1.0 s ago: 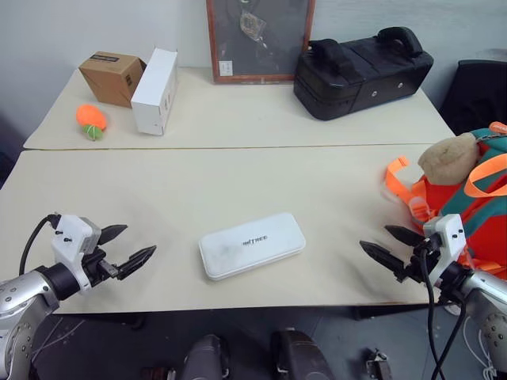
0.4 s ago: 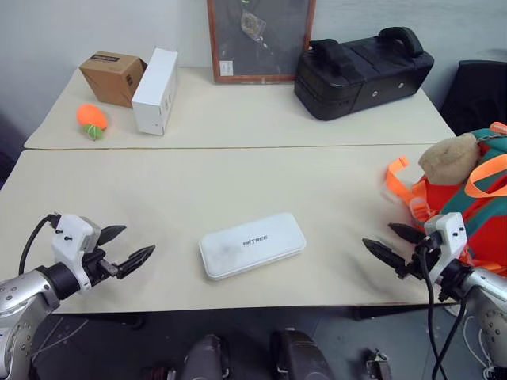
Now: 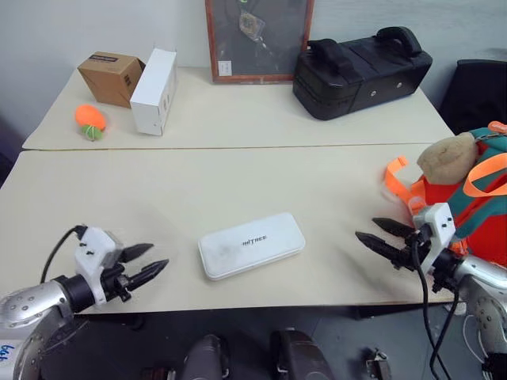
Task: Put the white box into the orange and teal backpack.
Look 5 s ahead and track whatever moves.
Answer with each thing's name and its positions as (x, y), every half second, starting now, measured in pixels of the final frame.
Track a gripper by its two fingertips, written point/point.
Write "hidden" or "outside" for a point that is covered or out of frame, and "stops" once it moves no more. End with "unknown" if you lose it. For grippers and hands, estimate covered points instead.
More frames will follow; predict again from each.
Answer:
white Unitree box: (253, 245) (253, 245) (258, 249) (260, 249) (261, 249) (268, 241) (263, 230) (263, 197) (272, 175) (246, 160) (206, 134)
orange and teal backpack: (479, 206) (479, 206) (479, 206) (479, 206) (479, 206) (479, 206) (479, 206) (479, 206) (479, 193) (472, 190) (406, 181)
tan plush zipper charm: (449, 159) (449, 159) (449, 159) (449, 159) (449, 159) (449, 159) (449, 159) (449, 159) (462, 142) (455, 135) (353, 163)
left gripper: (154, 245)/(170, 260) (196, 251)/(198, 253) (205, 234)/(207, 237) (199, 244)/(202, 244) (208, 252)/(213, 249) (252, 245)/(257, 241) (246, 237)/(250, 233) (244, 211)/(249, 206) (251, 192)/(256, 186) (233, 176)/(237, 171) (195, 152)/(199, 146)
right gripper: (355, 232)/(372, 219) (322, 222)/(325, 220) (309, 242)/(311, 240) (313, 240)/(315, 237) (311, 242)/(314, 240) (315, 242)/(318, 240) (325, 240)/(327, 237) (436, 260)/(474, 248) (424, 181)/(463, 177) (412, 176)/(448, 172) (365, 219)/(390, 201)

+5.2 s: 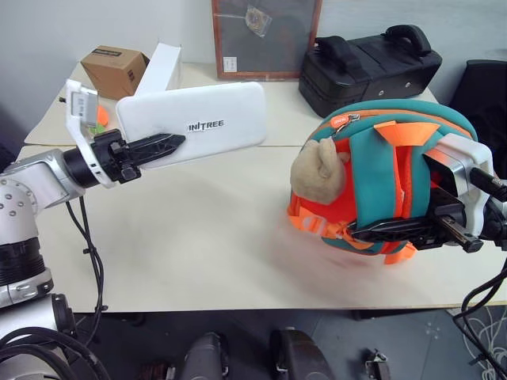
white Unitree box: (193, 125) (254, 122) (269, 129) (312, 161) (364, 169) hidden hidden hidden hidden hidden hidden
orange and teal backpack: (384, 177) (384, 180) (392, 190) (396, 189) (383, 187) (359, 181) (362, 180) (359, 180) (352, 182) (349, 186) (356, 187)
tan plush zipper charm: (318, 173) (329, 175) (342, 187) (344, 188) (329, 191) (314, 190) (311, 179) (297, 157) (255, 135) (235, 176) (249, 210)
left gripper: (183, 144)/(186, 138) (234, 143)/(238, 137) (247, 145)/(250, 144) (294, 164)/(294, 172) (331, 158)/(331, 178) (295, 150)/(299, 190) (307, 168)/(311, 211) (294, 158)/(299, 182) (251, 141)/(254, 158) (232, 179)/(233, 193) (245, 210)/(245, 223)
right gripper: (349, 234)/(371, 211) (361, 239)/(380, 215) (373, 251)/(391, 225) (362, 249)/(381, 225) (344, 246)/(363, 225) (331, 234)/(349, 217) (327, 233)/(346, 216) (327, 235)/(346, 217) (334, 236)/(353, 219) (352, 234)/(372, 219) (363, 228)/(383, 216)

